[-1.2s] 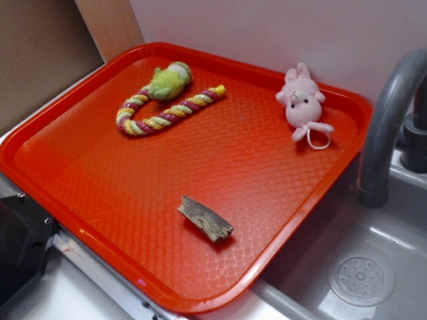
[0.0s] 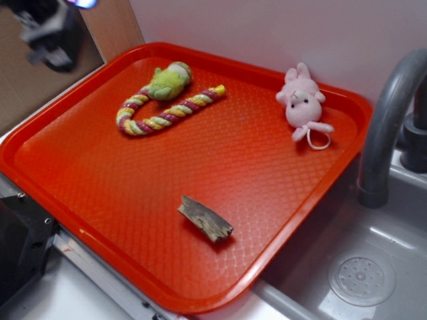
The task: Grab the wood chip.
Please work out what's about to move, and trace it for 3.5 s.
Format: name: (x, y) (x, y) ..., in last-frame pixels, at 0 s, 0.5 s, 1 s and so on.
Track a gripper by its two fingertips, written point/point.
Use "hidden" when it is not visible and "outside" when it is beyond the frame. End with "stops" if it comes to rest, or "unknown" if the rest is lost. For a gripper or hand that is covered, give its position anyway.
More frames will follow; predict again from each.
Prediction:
gray-brown wood chip: (206, 219) (206, 219) (206, 219) hidden hidden hidden hidden (122, 100)
robot's right gripper: outside/(104, 38) (209, 72)/(161, 125) (231, 138)/(170, 169) (247, 185)/(191, 213) (264, 205)/(214, 231) (263, 217)/(230, 236) (233, 186)/(202, 207) (159, 58)/(142, 82)

